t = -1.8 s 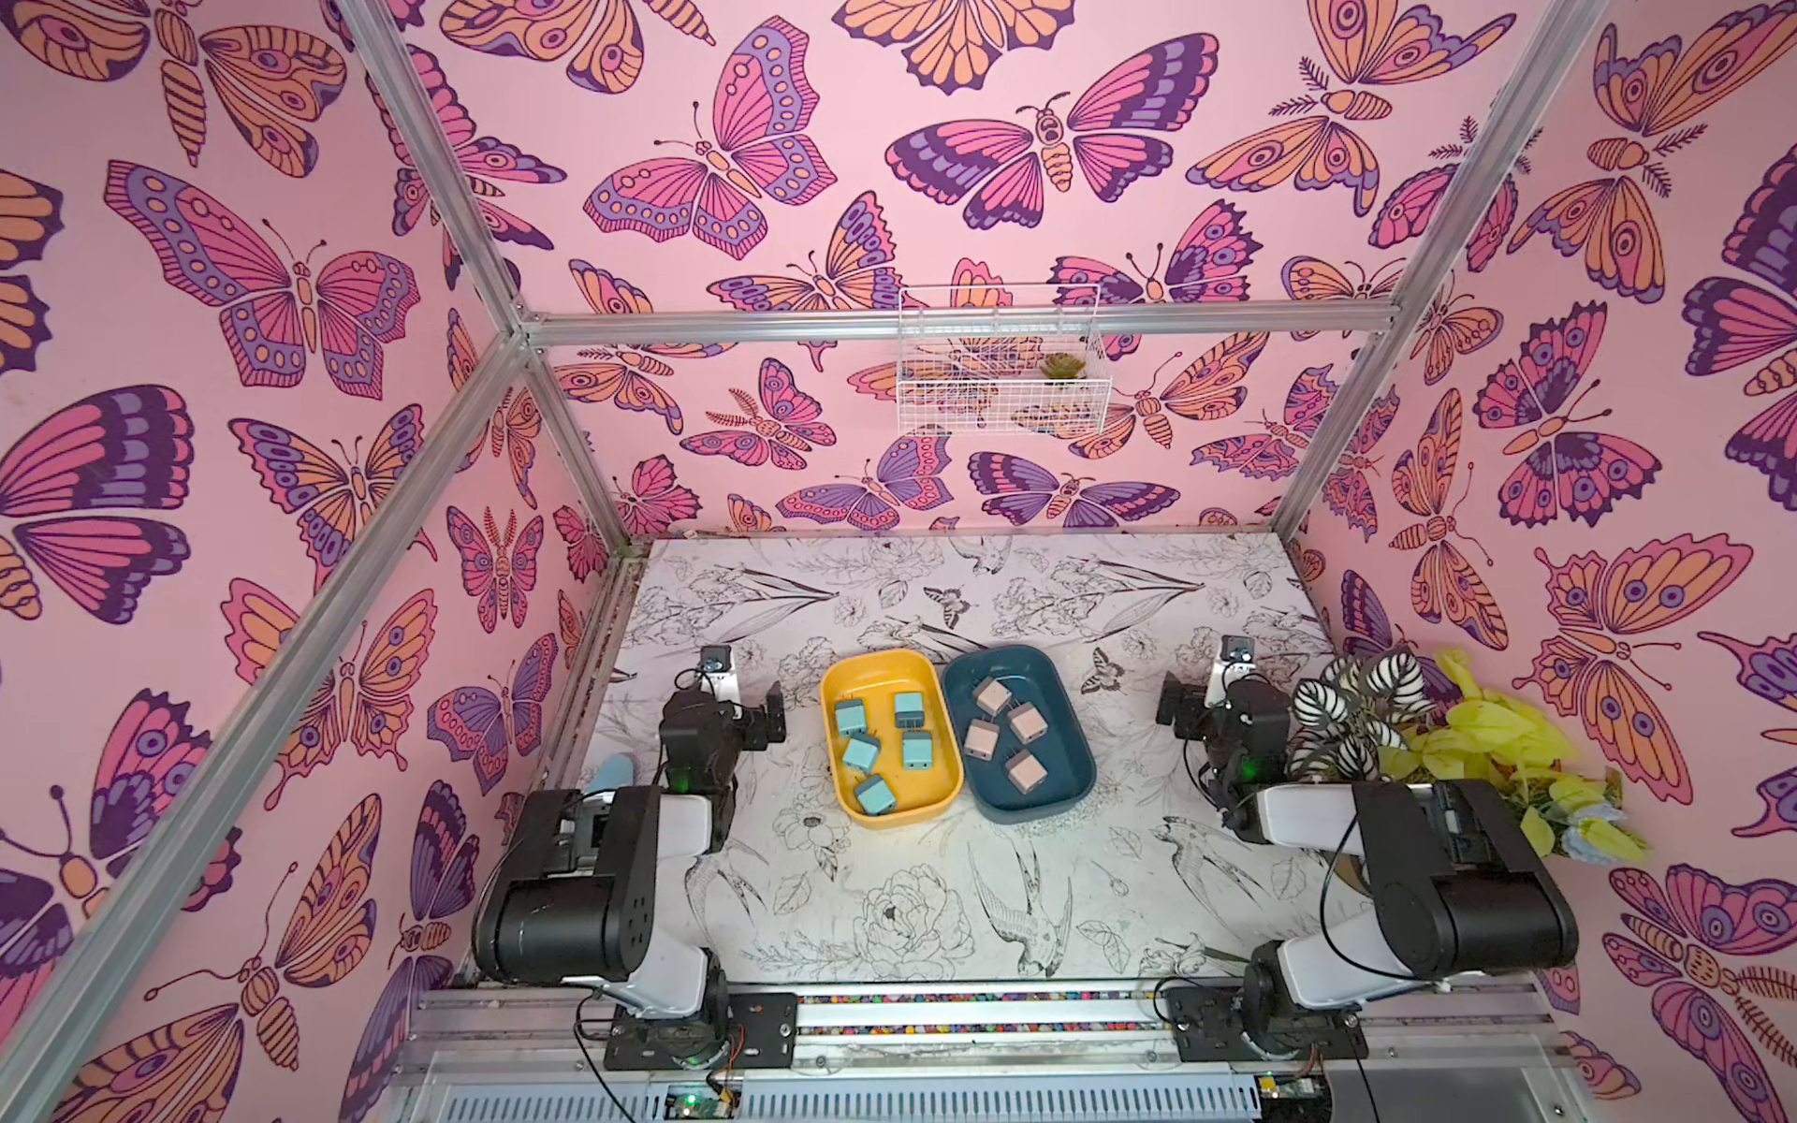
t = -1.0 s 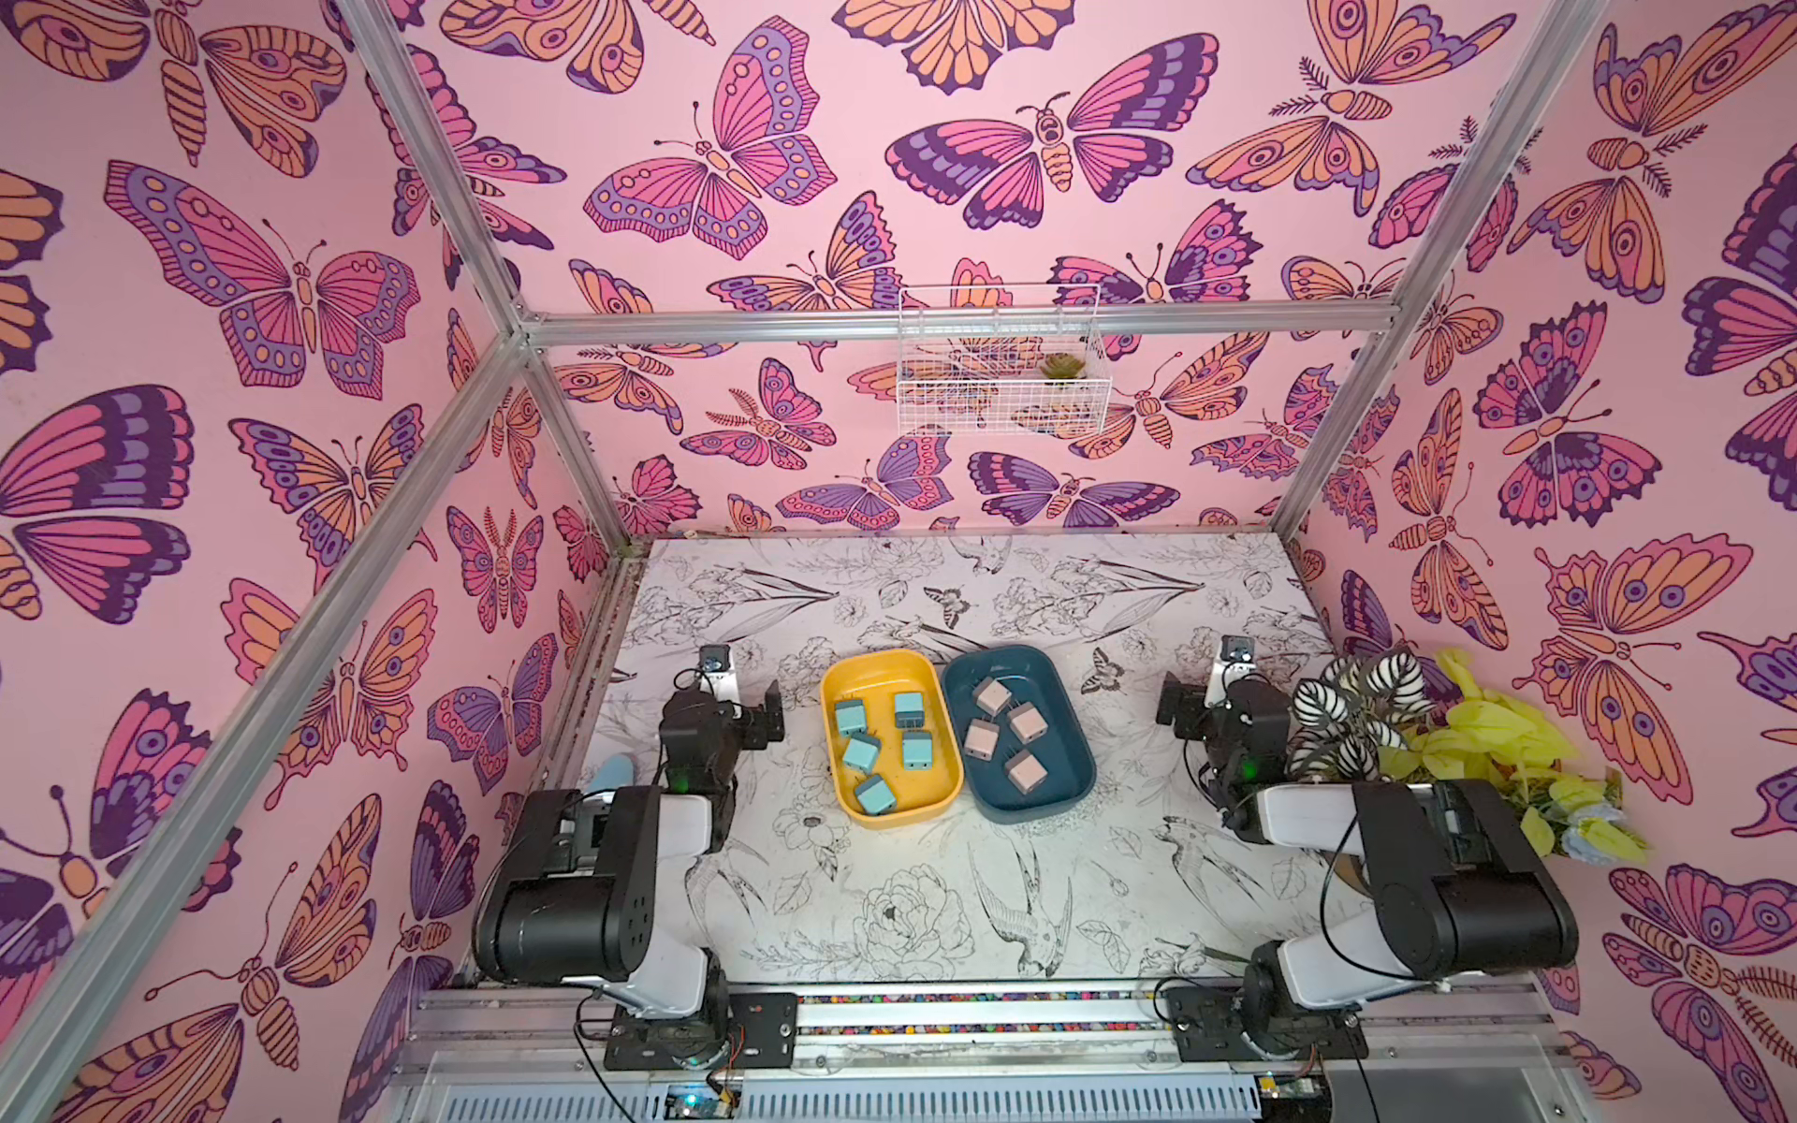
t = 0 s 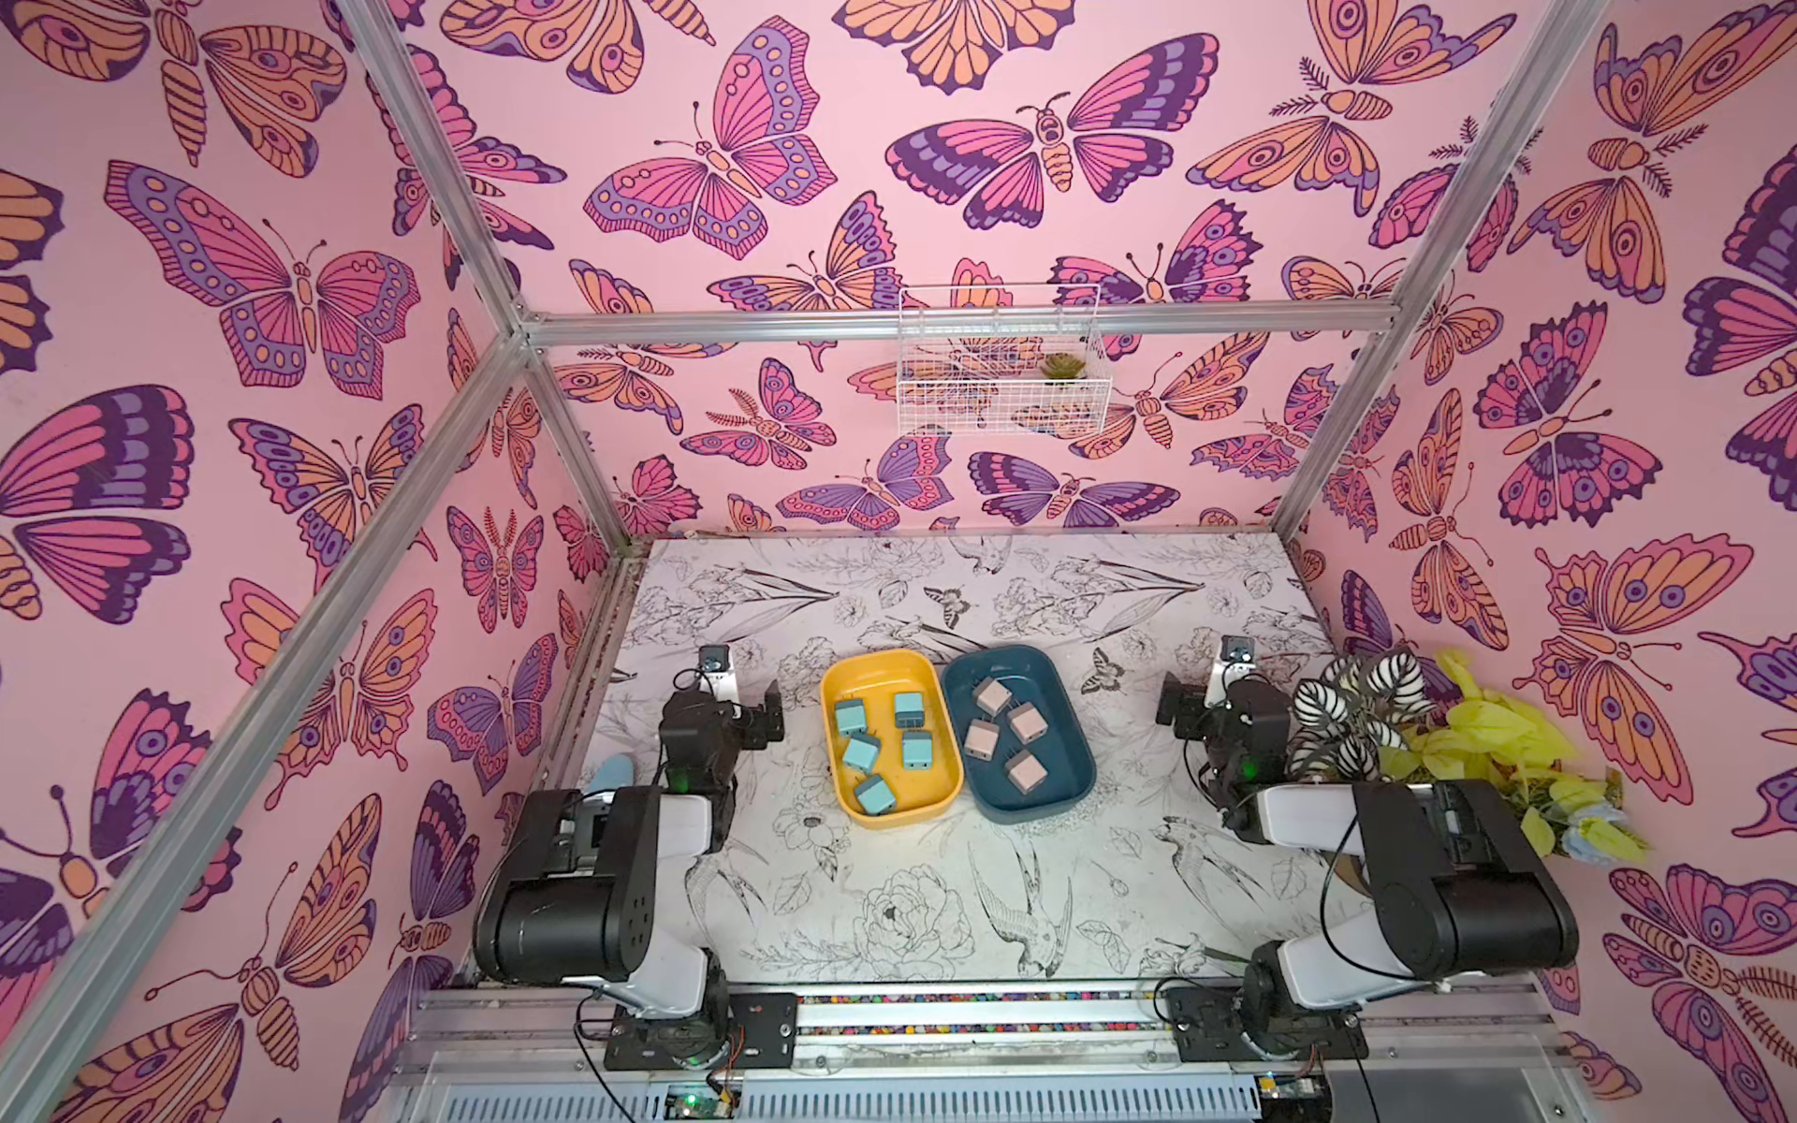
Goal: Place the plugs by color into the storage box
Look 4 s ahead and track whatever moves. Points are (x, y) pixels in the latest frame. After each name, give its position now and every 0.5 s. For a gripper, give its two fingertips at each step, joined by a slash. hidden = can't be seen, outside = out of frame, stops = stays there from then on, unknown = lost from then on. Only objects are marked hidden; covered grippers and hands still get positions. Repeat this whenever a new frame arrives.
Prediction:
robot's right gripper: (1168, 676)/(1238, 682) (1168, 676)/(1238, 682) (1168, 676)/(1238, 682) (1170, 670)/(1241, 675) (1192, 651)/(1268, 657) (1204, 681)/(1283, 690) (1181, 696)/(1253, 704) (1168, 682)/(1238, 689) (1168, 680)/(1238, 687)

